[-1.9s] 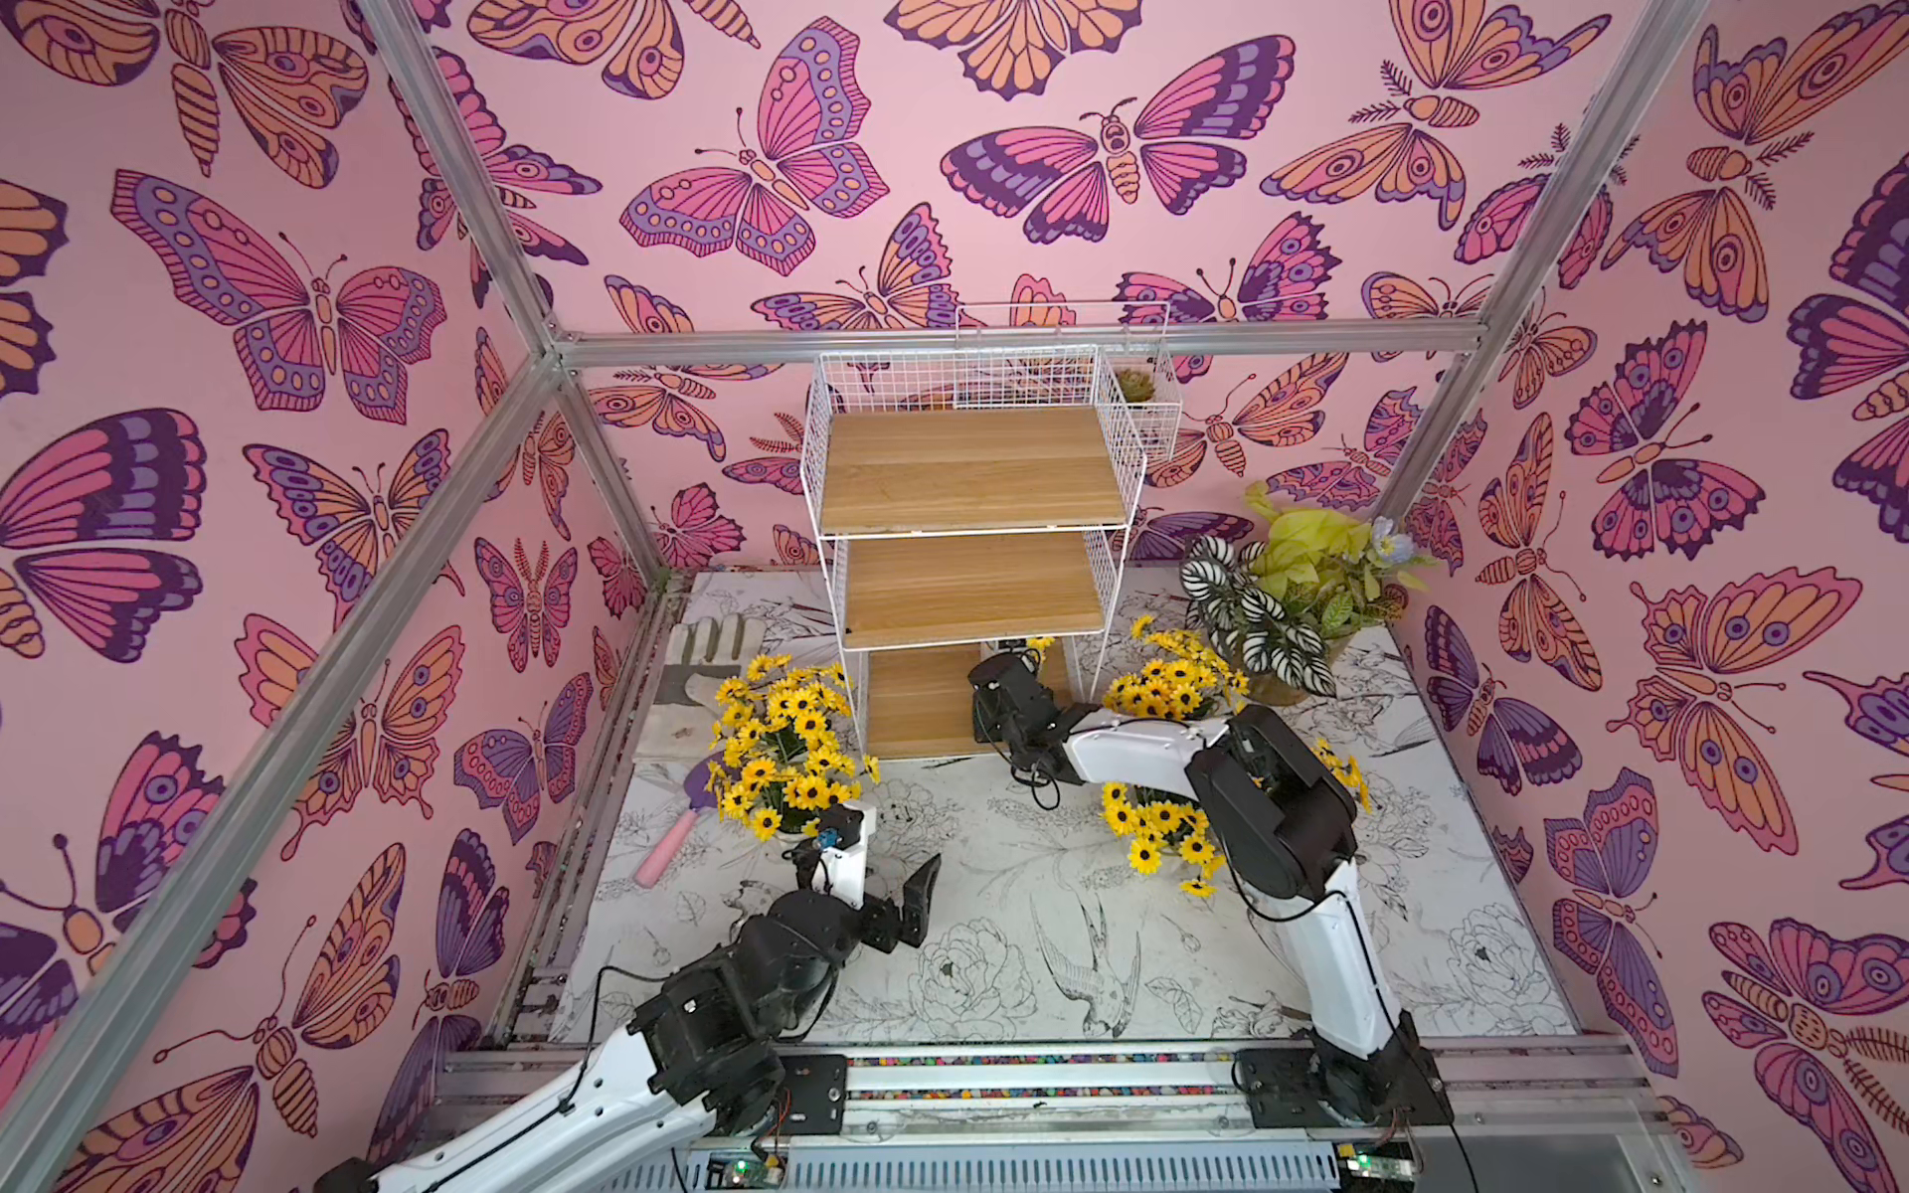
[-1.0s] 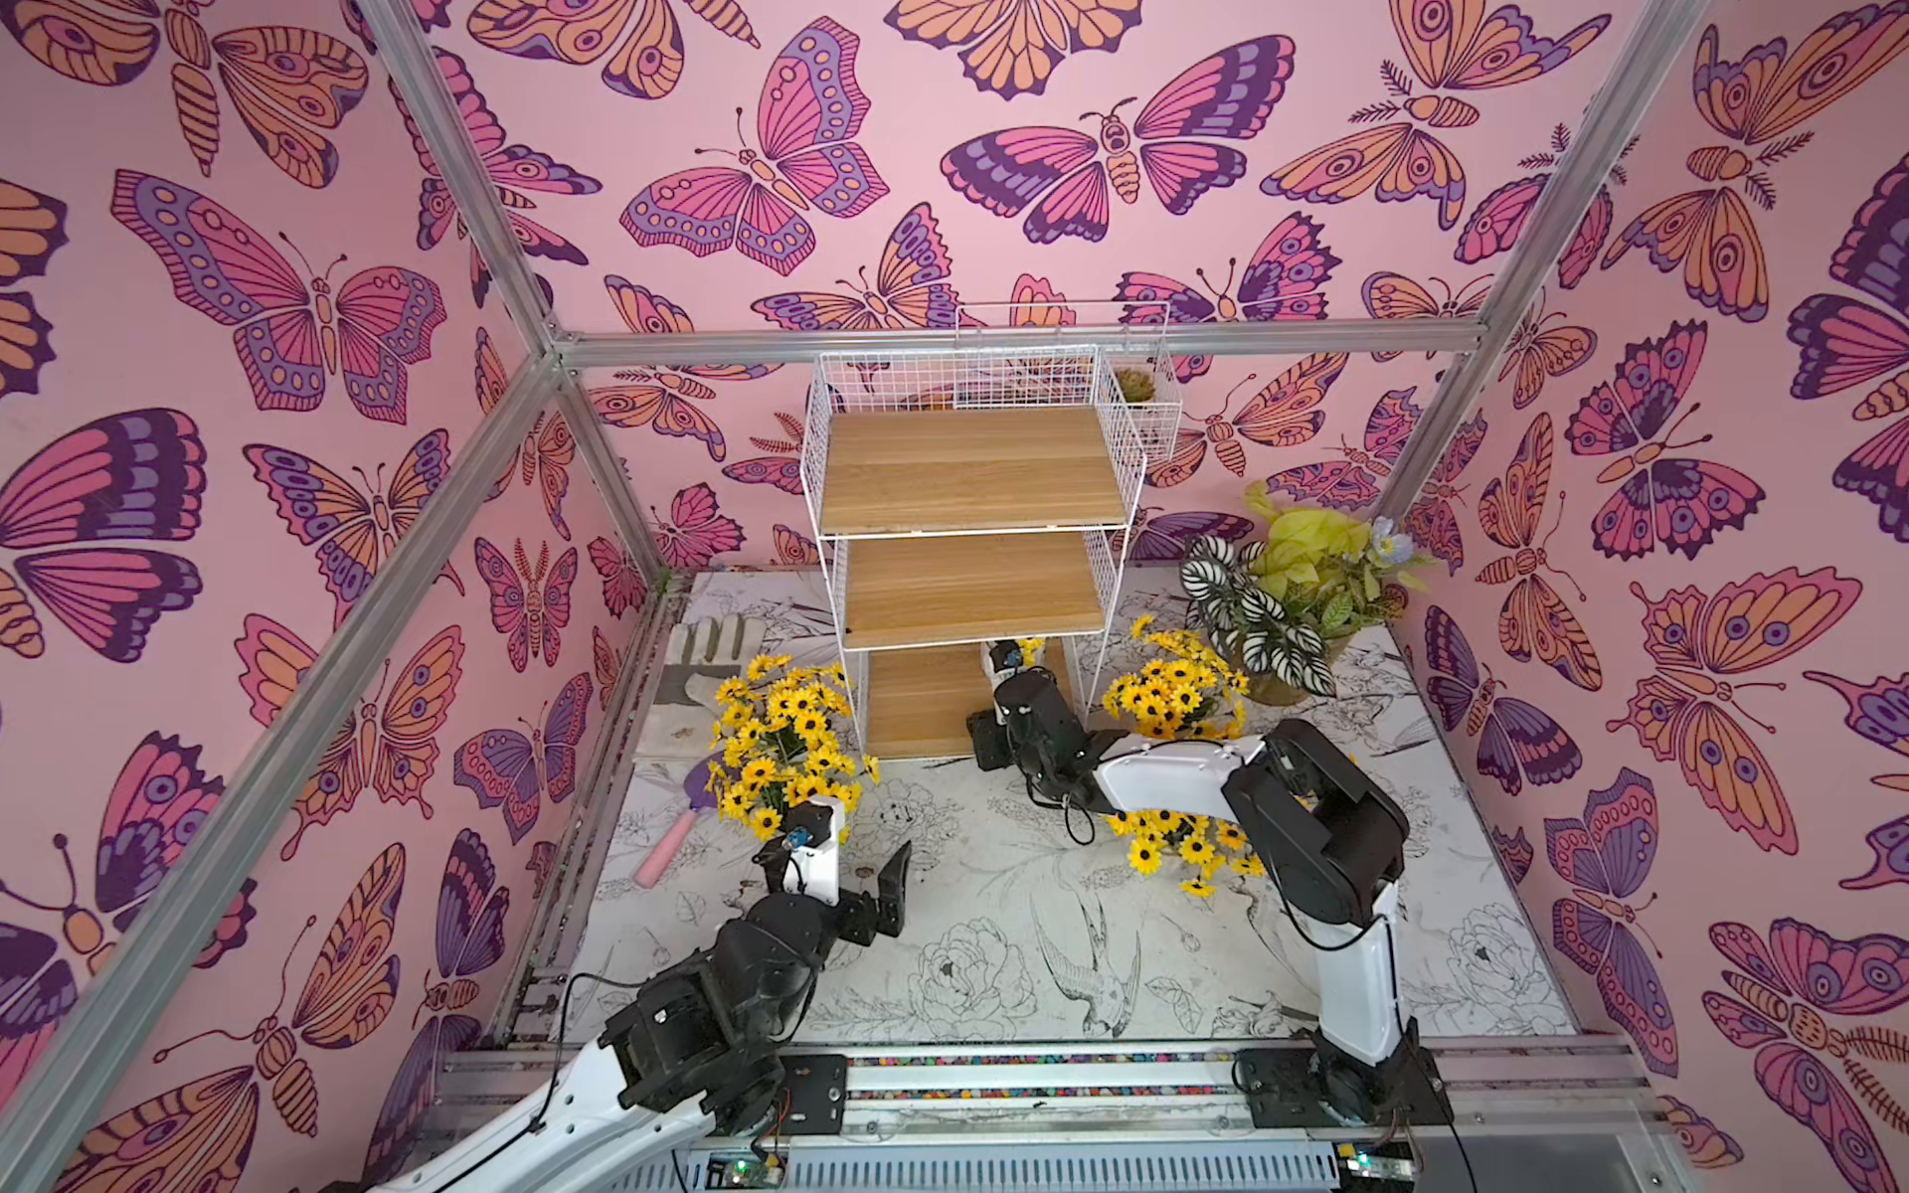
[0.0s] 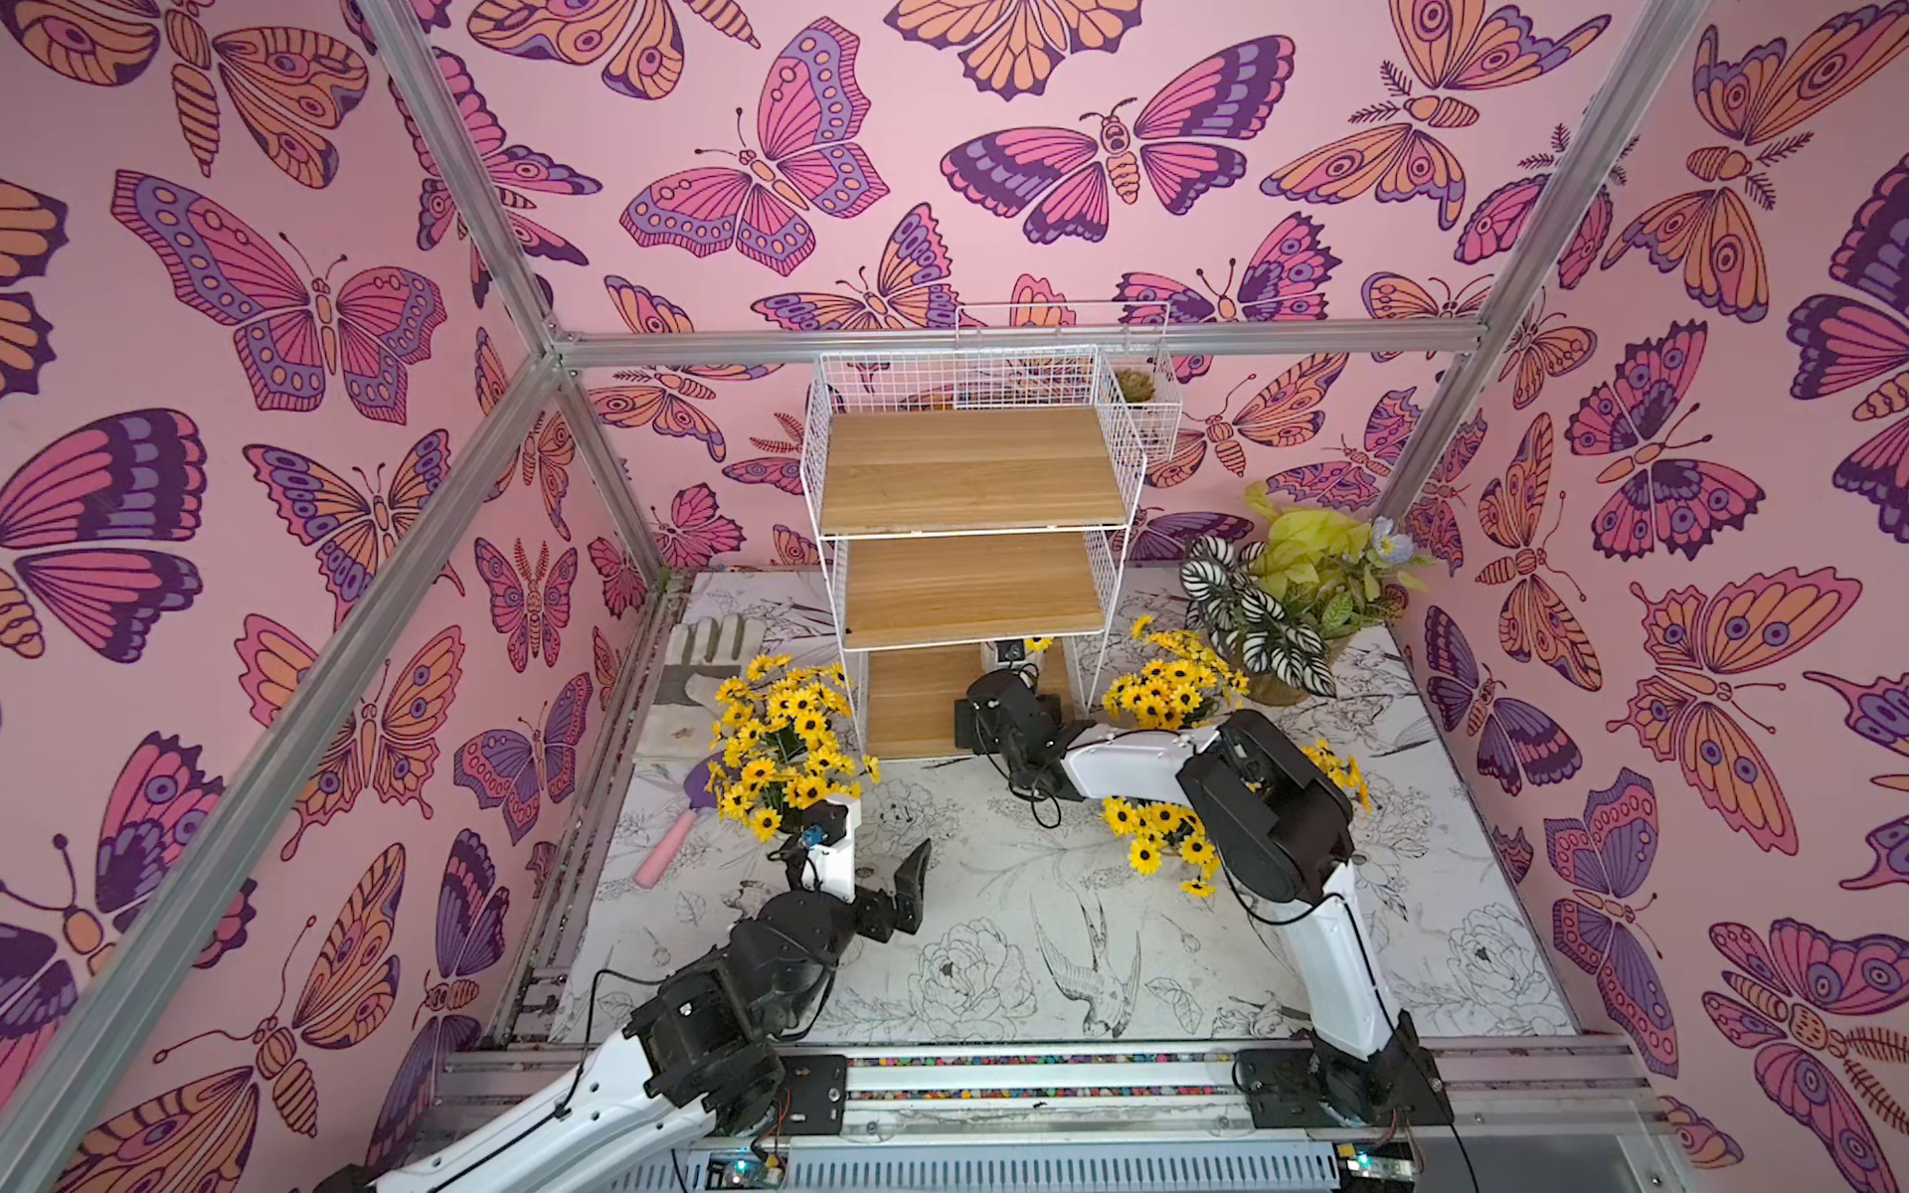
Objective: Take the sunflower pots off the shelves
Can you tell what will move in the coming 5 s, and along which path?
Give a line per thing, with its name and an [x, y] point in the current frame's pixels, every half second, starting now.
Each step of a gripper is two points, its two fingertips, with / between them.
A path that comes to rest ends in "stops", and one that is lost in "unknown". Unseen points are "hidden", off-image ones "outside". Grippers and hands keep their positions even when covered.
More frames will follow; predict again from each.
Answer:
robot's right gripper: [964, 707]/[1028, 703] [950, 672]/[1014, 677] [980, 664]/[1044, 674] [986, 649]/[1048, 662] [988, 651]/[1044, 663] [984, 661]/[1038, 669] [977, 691]/[1008, 692] [965, 688]/[1029, 690] [965, 676]/[1030, 676] [978, 666]/[1041, 665] [972, 647]/[1035, 655]

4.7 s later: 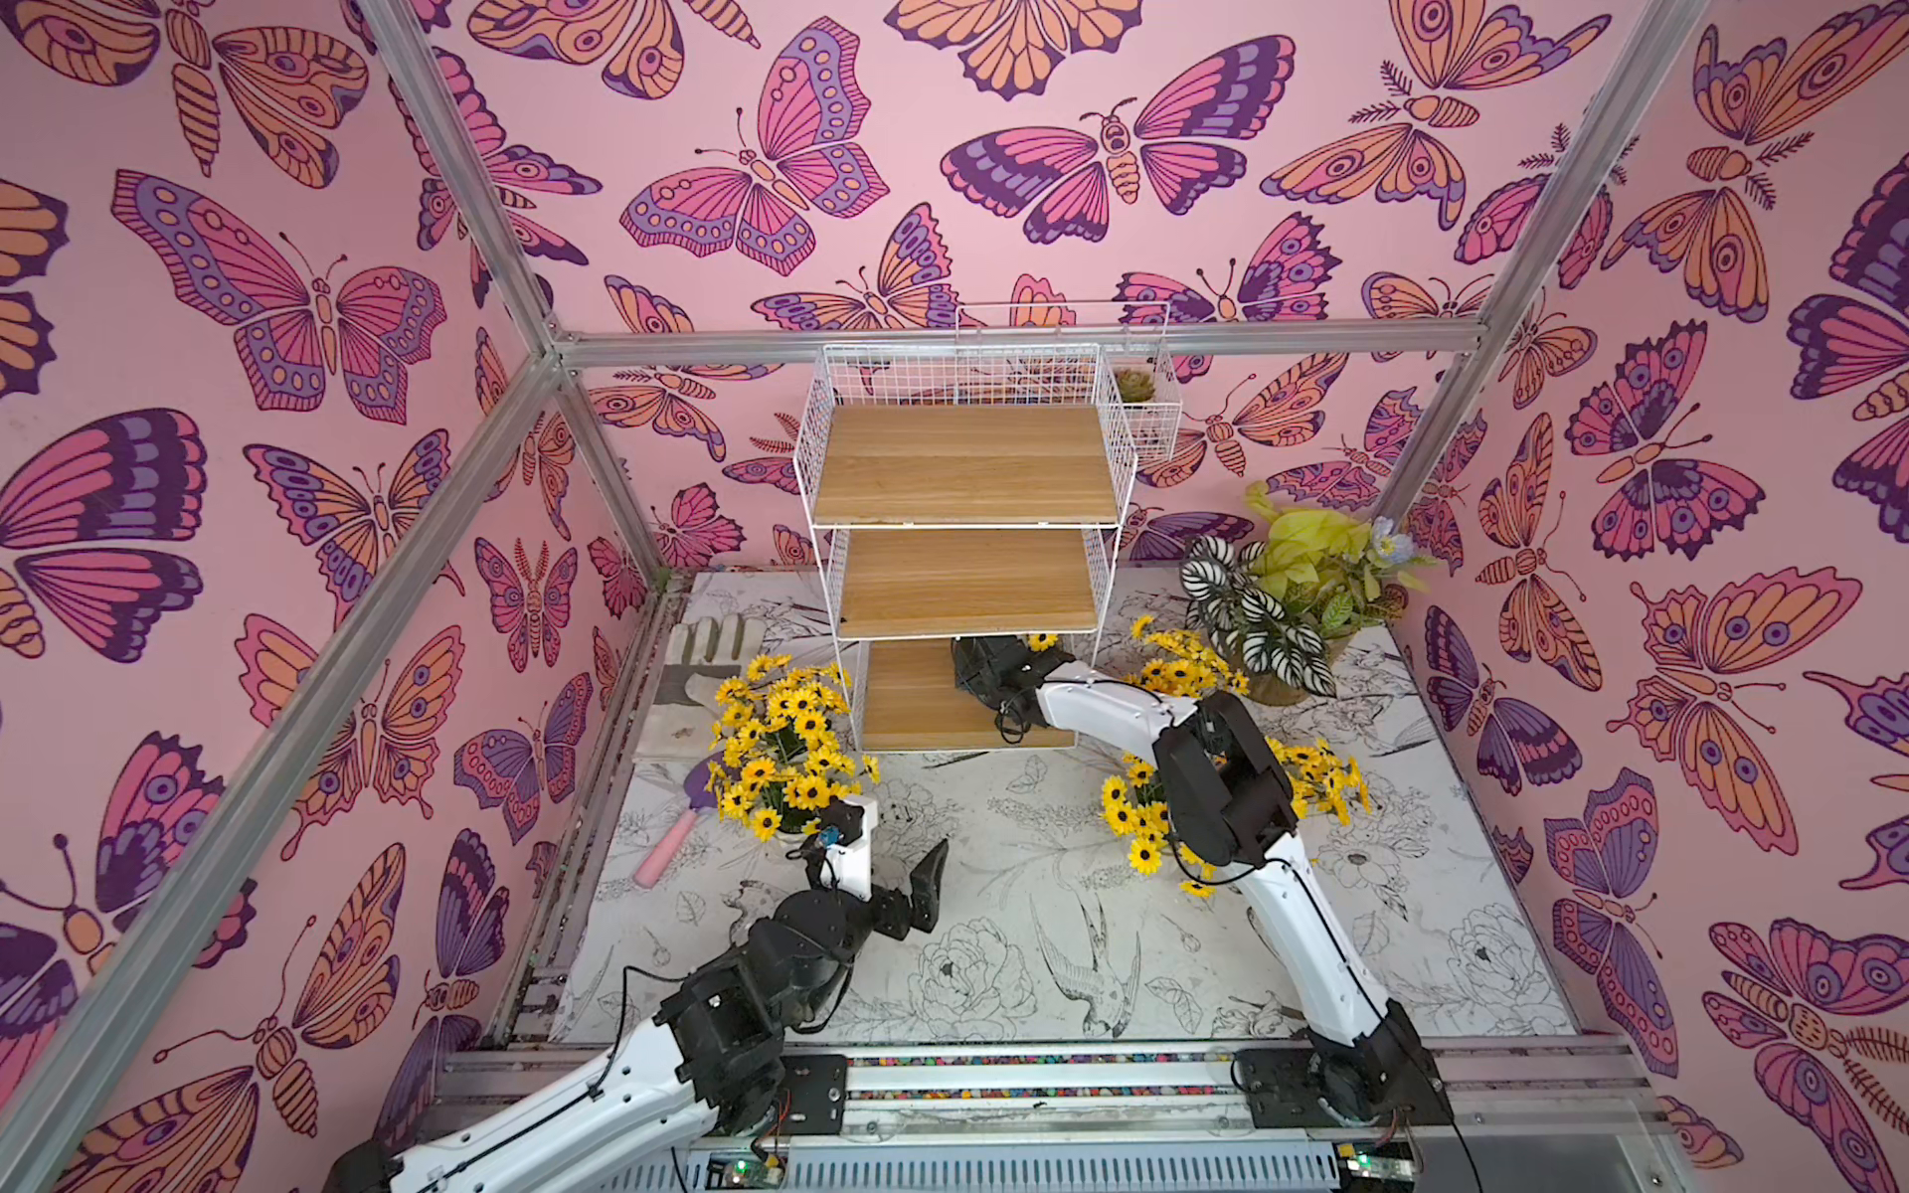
sunflower pot: [1011, 617] [1011, 611] [1012, 612] [1014, 616] [1011, 630] [998, 660] [989, 662] [981, 659] [982, 660] [982, 667] [972, 698]
white wire shelf with wooden boards: [966, 540] [966, 540] [966, 540] [966, 540] [965, 547] [957, 576] stops
robot's left gripper: [868, 817]/[944, 842] [872, 819]/[948, 844] [871, 819]/[947, 844] [840, 808]/[921, 820] [832, 807]/[912, 814] [823, 804]/[903, 808] [833, 790]/[912, 794] [840, 765]/[918, 768] [849, 750]/[926, 751] [857, 735]/[933, 736] [847, 732]/[924, 733]
robot's right gripper: [974, 655]/[1037, 656] [972, 642]/[1034, 654] [973, 643]/[1032, 655] [971, 648]/[1030, 656] [967, 666]/[1027, 666] [941, 703]/[1002, 693] [938, 707]/[997, 690] [940, 706]/[997, 683] [940, 707]/[998, 687] [933, 708]/[993, 699] [920, 725]/[981, 715]

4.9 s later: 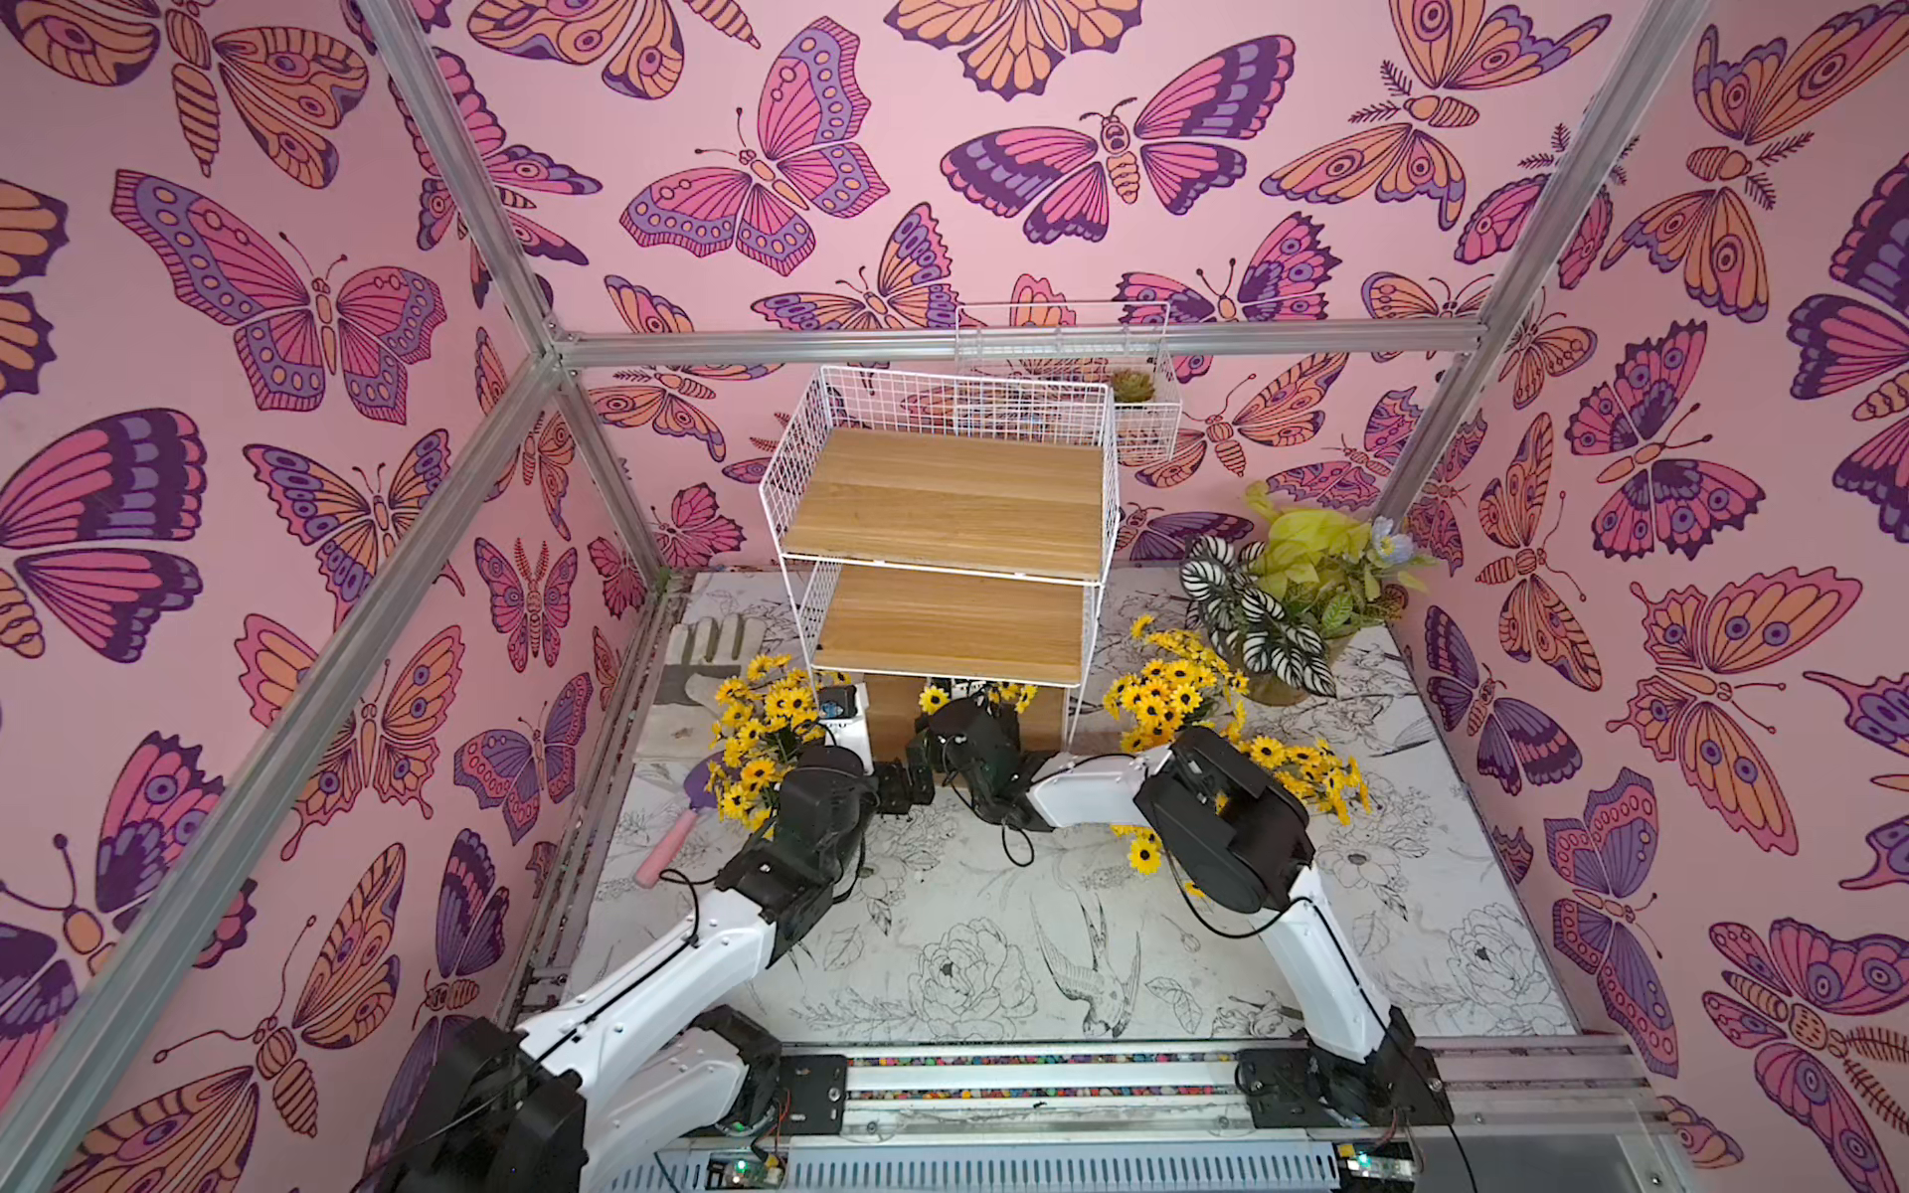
sunflower pot: [975, 689] [960, 734] [942, 789] [928, 823] stops
robot's left gripper: [852, 732]/[928, 733] [827, 741]/[906, 741] [796, 745]/[879, 739] [782, 758]/[865, 749] [778, 762]/[862, 751] [773, 762]/[858, 751] [756, 770]/[842, 752] [688, 779]/[776, 739] [608, 804]/[682, 740] [610, 809]/[681, 757] [668, 776]/[742, 747]
robot's right gripper: [923, 720]/[984, 710] [913, 777]/[974, 755] [916, 855]/[974, 816] [895, 894]/[952, 847] [892, 901]/[948, 853] [891, 888]/[952, 835] [911, 917]/[972, 854] [1006, 877]/[1081, 814] [1219, 705]/[1315, 699] [1352, 705]/[1441, 734] [1334, 737]/[1414, 766]

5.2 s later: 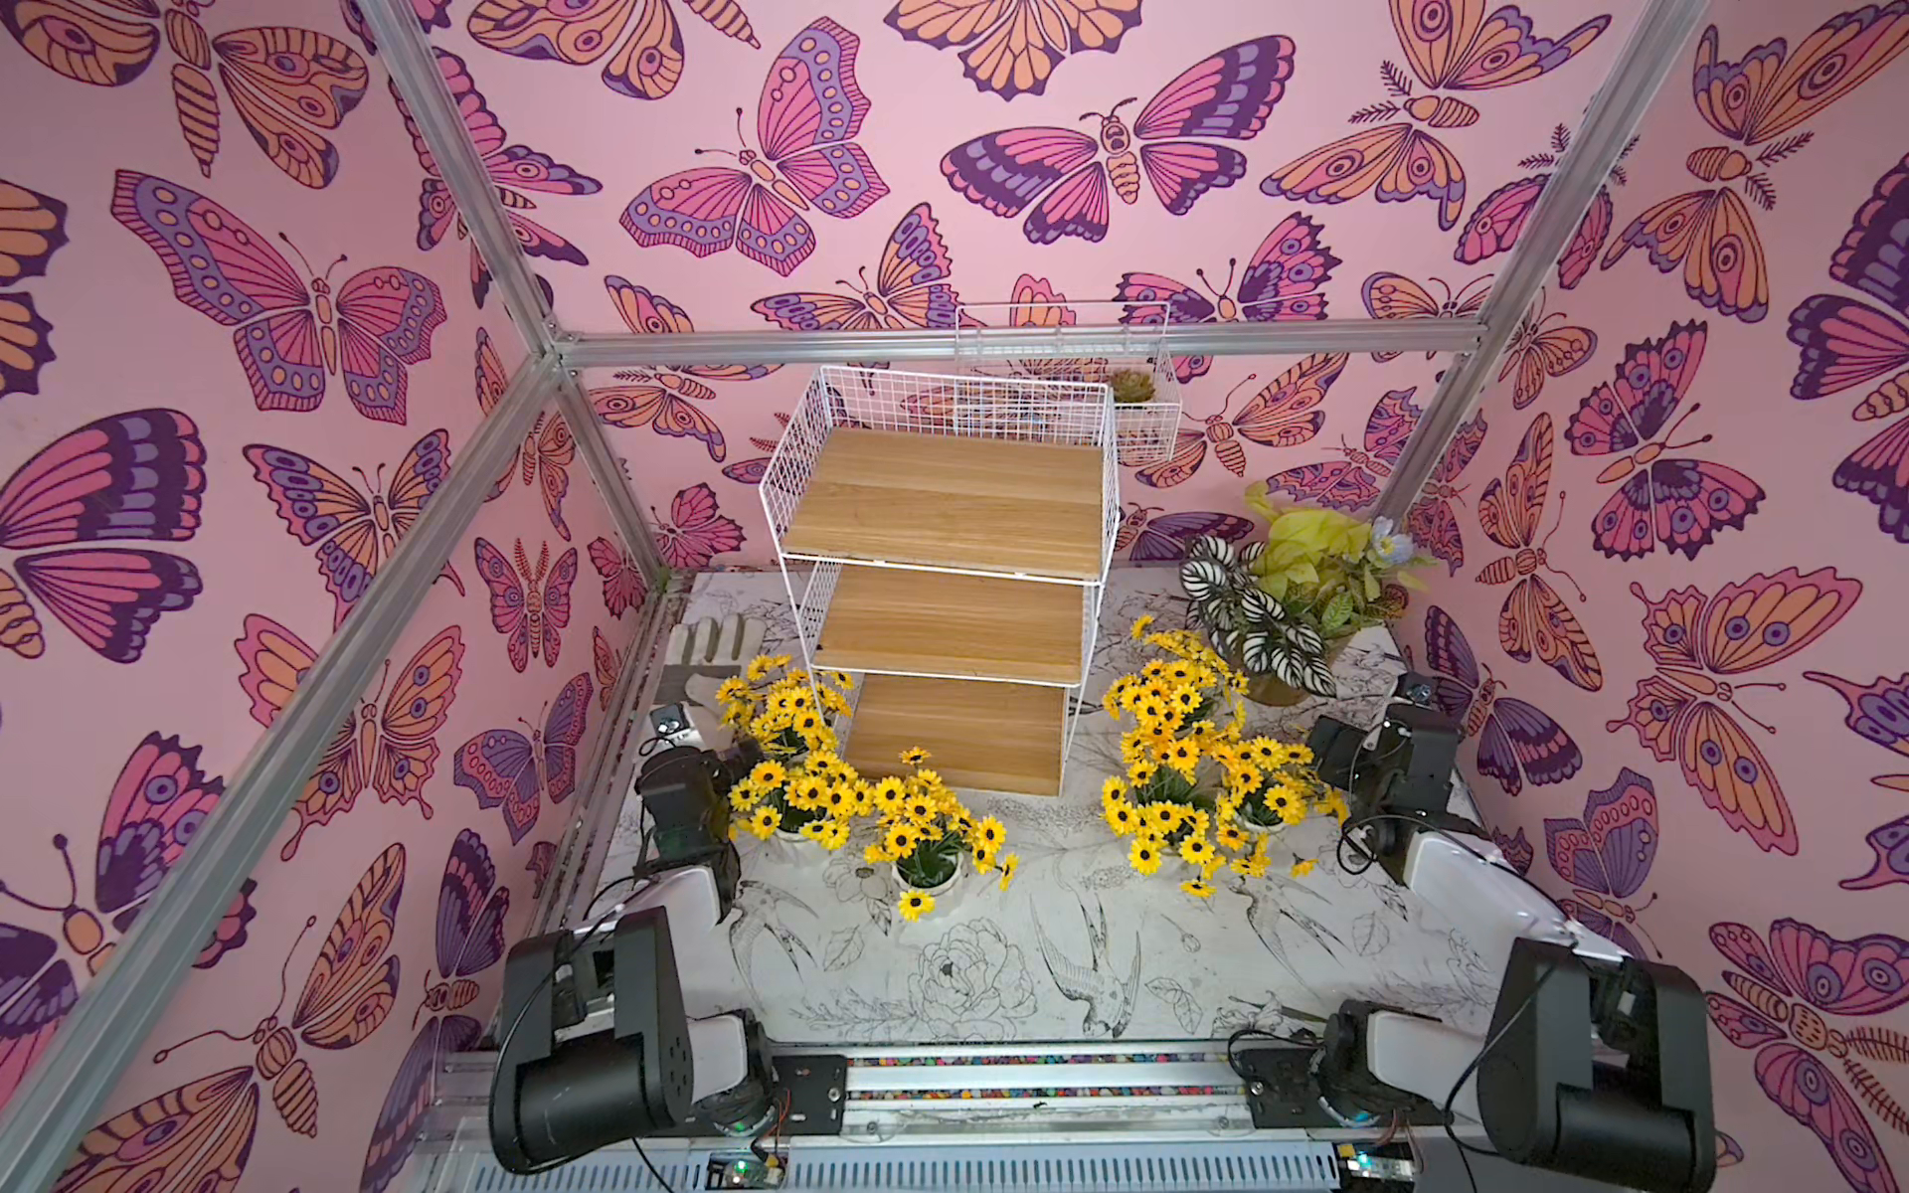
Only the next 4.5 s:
sunflower pot: [799, 796] [817, 799] [830, 802] [838, 802] [843, 802] stops
robot's left gripper: [677, 764]/[751, 740] [707, 737]/[782, 725] [724, 741]/[797, 732] stops
robot's right gripper: [1319, 728]/[1395, 757] [1290, 720]/[1359, 742] [1257, 710]/[1328, 722] stops

